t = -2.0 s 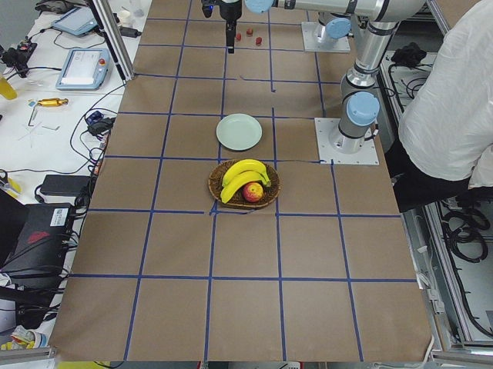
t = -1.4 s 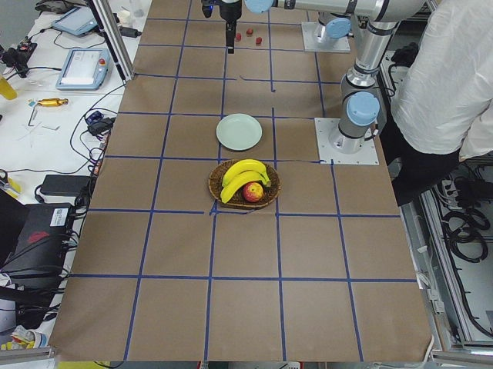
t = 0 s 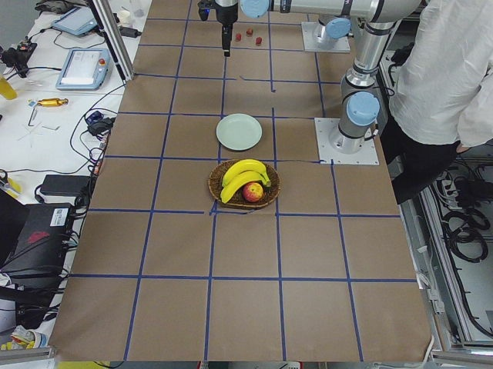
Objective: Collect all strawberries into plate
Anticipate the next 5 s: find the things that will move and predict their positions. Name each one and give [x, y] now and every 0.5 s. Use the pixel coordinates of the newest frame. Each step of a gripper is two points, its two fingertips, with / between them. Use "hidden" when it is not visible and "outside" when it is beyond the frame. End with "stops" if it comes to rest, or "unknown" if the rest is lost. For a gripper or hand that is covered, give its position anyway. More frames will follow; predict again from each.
red strawberry: [250, 32] [250, 32] [250, 32] [250, 32] [250, 32] hidden hidden hidden [257, 72] [262, 78] [264, 80]
robot's right gripper: outside [234, 6]/outside [240, 23]/[239, 14] [252, 36]/[249, 27] [254, 36]/[252, 29] [251, 34]/[250, 31] [238, 30]/[237, 27] [243, 53]/[243, 49] [264, 81]/[264, 78] [265, 86]/[265, 81] [261, 84]/[260, 73]

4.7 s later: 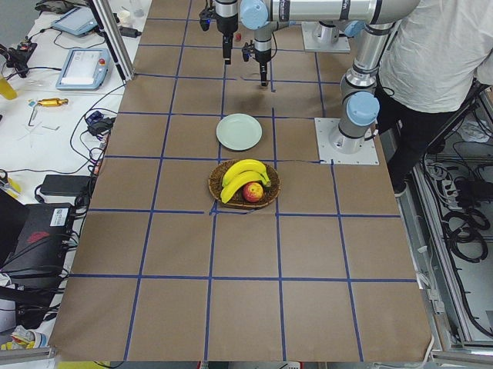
red strawberry: hidden hidden hidden [259, 41] [259, 41] [259, 41] [254, 55] [249, 73] [243, 90] stops
robot's right gripper: [264, 86]/[263, 79] [255, 76]/[254, 65] [251, 55]/[250, 44] [260, 46]/[256, 36] [264, 46]/[260, 36] [263, 45]/[260, 39] [253, 48]/[252, 45] [241, 74]/[242, 70] [246, 94]/[247, 91] [247, 96]/[248, 88] [237, 68]/[238, 57]

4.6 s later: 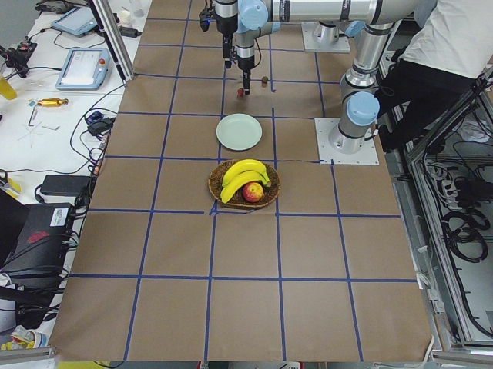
red strawberry: hidden hidden hidden [238, 37] [238, 37] [238, 37] [236, 42] [233, 64] [230, 86] [229, 92] [228, 98]
robot's right gripper: [247, 94]/[248, 86] [235, 62]/[236, 52] [234, 38]/[232, 28] [241, 42]/[239, 33] [242, 44]/[240, 37] [241, 43]/[239, 38] [237, 44]/[237, 40] [231, 66]/[233, 63] [231, 91]/[232, 88] [232, 101]/[233, 98] [230, 102]/[233, 97]

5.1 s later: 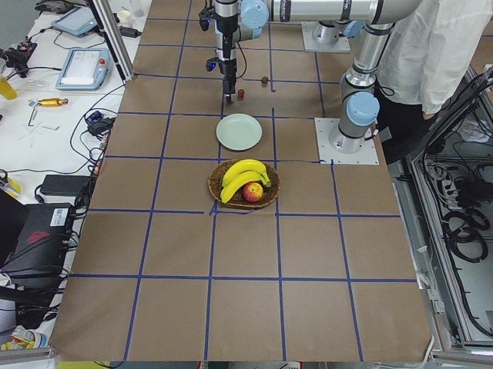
robot's left gripper: [228, 65]/[229, 51] [228, 65]/[229, 51] [228, 65]/[229, 51] [228, 65]/[229, 51] [228, 66]/[229, 52] [227, 67]/[229, 53] [225, 90]/[226, 76] [223, 107]/[223, 93] [225, 109]/[224, 96] [226, 107]/[225, 100] [222, 104]/[222, 99]
robot's right gripper: [229, 101]/[233, 95] [224, 86]/[227, 77] [224, 48]/[224, 39] [225, 13]/[226, 3] outside stops

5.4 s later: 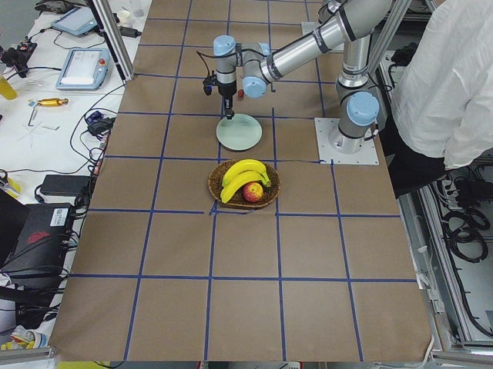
red strawberry: [241, 94] [241, 94] [241, 94] [241, 94] [240, 94] [237, 95] [237, 111] [237, 126] [242, 132] stops
red strawberry: [231, 114] [240, 125] stops
robot's left gripper: [230, 119]/[230, 114] [234, 129]/[235, 120] [233, 106]/[231, 93] [242, 97]/[240, 85] [243, 99]/[241, 91] [235, 99]/[235, 94] [230, 116]/[230, 111] [237, 133]/[237, 128] [245, 136]/[246, 131] [237, 132]/[238, 120] [241, 105]/[241, 92]

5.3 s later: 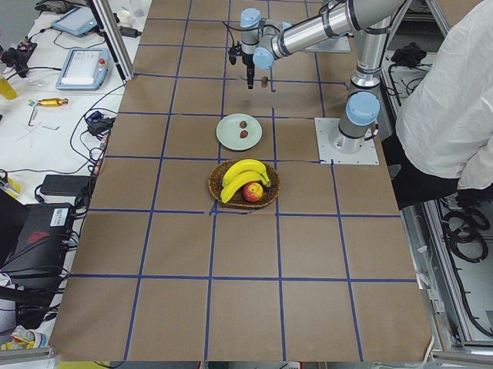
red strawberry: [265, 80] [265, 80] [262, 82] [253, 88] [244, 94] [241, 107] [240, 123] [240, 138] stops
robot's left gripper: [251, 89]/[252, 77] [267, 86]/[267, 74] [268, 87]/[268, 78] [260, 81]/[260, 77] [245, 92]/[245, 88] [242, 124]/[242, 119] [243, 141]/[243, 136] [242, 144]/[242, 139] [233, 140]/[234, 126] [220, 107]/[221, 92] [216, 65]/[218, 51]

